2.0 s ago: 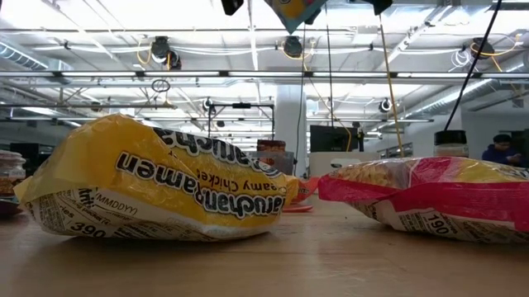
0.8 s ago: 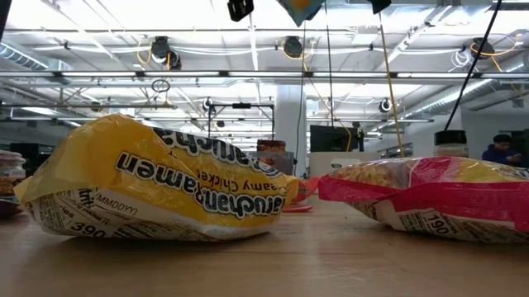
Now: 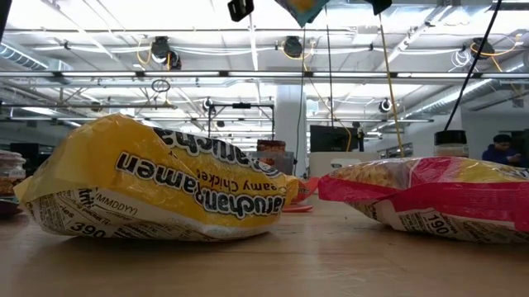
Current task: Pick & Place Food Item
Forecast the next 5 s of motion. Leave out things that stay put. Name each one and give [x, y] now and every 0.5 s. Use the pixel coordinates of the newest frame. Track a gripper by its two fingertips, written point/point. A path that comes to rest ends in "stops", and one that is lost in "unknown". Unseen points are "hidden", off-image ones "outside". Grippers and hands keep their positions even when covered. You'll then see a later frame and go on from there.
yellow snack bag with pink stripe: [302, 0] [303, 0] [302, 0] [298, 0] [269, 14] [250, 24] [231, 34] [217, 50] [206, 71] [204, 93] [201, 102]
robot's left gripper: outside outside outside outside outside outside outside [213, 31]/[213, 31] [204, 45]/[204, 45] [200, 68]/[200, 68] [199, 71]/[199, 70]
robot's right gripper: outside outside outside outside outside outside outside/[296, 18] [298, 14]/[297, 36] stops

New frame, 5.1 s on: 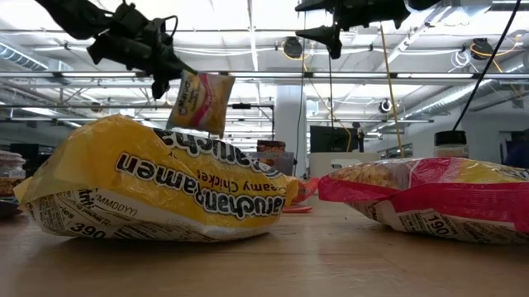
yellow snack bag with pink stripe: [201, 103] [196, 115] [201, 128] [203, 138] [205, 149] [206, 159] hidden hidden hidden hidden hidden
robot's left gripper: [196, 74]/[196, 74] [191, 83]/[191, 83] [198, 100]/[198, 100] [196, 108]/[196, 108] [198, 122]/[198, 122] [197, 132]/[197, 132] [192, 138]/[192, 138] [191, 140]/[192, 139] [191, 139]/[196, 132] [194, 107]/[198, 96] [209, 54]/[207, 39]
robot's right gripper: [294, 16]/[295, 38] [294, 16]/[295, 38] [294, 16]/[295, 38] [287, 28]/[289, 50] [287, 24]/[288, 46] [286, 25]/[288, 47] [287, 26]/[288, 48] [287, 28]/[289, 49] [288, 30]/[290, 51] [288, 30]/[290, 50] [287, 20]/[288, 41]

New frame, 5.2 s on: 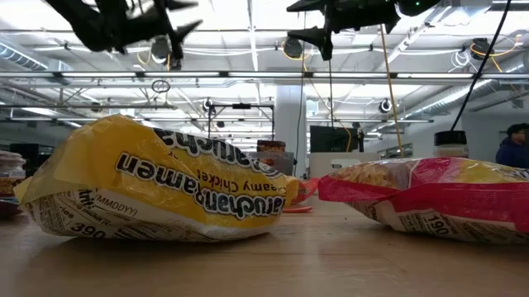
robot's left gripper: [204, 19]/[199, 2] outside outside outside [186, 27]/[182, 9] [202, 54]/[197, 35] [203, 60]/[197, 39] [202, 56]/[195, 35] stops
robot's right gripper: [286, 17]/[287, 38] outside/[288, 11] outside [305, 1]/[308, 22] [318, 50]/[333, 68] [325, 89]/[348, 101] [319, 113]/[343, 126] [361, 145]/[384, 150] [370, 175]/[393, 180] [369, 188]/[391, 193] [359, 205]/[381, 209]

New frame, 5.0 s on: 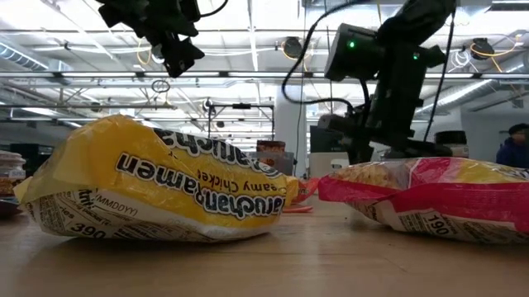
metal spoon: hidden hidden hidden hidden [331, 127] [319, 82] [308, 38] [306, 33] [306, 35] [306, 35] [302, 38]
robot's left gripper: [202, 57]/[196, 35] [202, 56]/[196, 35] [202, 56]/[196, 35] [202, 56]/[196, 35] [203, 54]/[197, 31] outside [270, 2]/outside [279, 15]/outside [280, 19]/outside [280, 10]/[281, 6] [280, 6]/[280, 6]
robot's right gripper: [359, 205]/[381, 209] [363, 210]/[379, 213] [373, 212]/[380, 213] [363, 204]/[363, 204] [307, 123]/[308, 123] [283, 31]/[283, 31] [290, 27]/[290, 27] [291, 33]/[291, 33] stops

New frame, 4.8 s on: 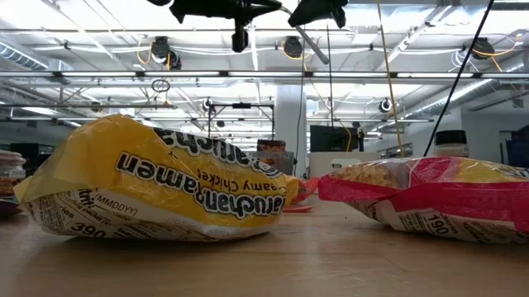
metal spoon: [305, 35] [299, 44] [292, 53] [275, 43] [268, 41] [267, 42] [268, 41] [270, 40] [272, 38] [275, 35] [309, 60]
robot's left gripper: [280, 7]/[280, 6] [280, 5]/[280, 5] [274, 15]/[274, 15] [261, 4]/[260, 4] outside [256, 0]/outside [256, 2]/[256, 2] [256, 1]/[256, 1] [259, 1]/outside outside outside
robot's right gripper: [290, 32]/[290, 32] [285, 24]/[287, 29] [289, 11]/[294, 29] outside/[288, 11] outside/[265, 5] outside/[259, 6] outside/[256, 6] outside outside outside [290, 31]/[290, 31]

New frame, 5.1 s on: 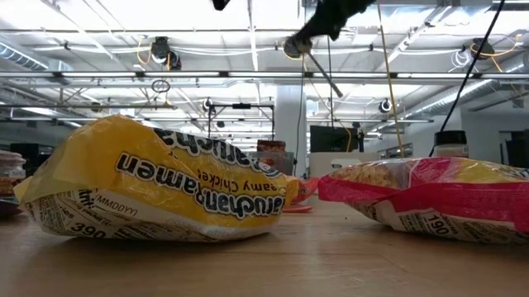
metal spoon: [317, 67] [329, 106] [341, 138] [342, 151] [336, 149] [329, 141] hidden hidden hidden hidden hidden
robot's right gripper: [296, 43]/[296, 43] [306, 96]/[306, 96] [325, 142]/[325, 142] [331, 152]/[331, 152] [329, 159]/[329, 159] [320, 146]/[320, 146] [318, 155]/[318, 155] [321, 177]/[321, 177] [317, 175]/[316, 175] [314, 171]/[311, 166] [309, 105]/[311, 102]

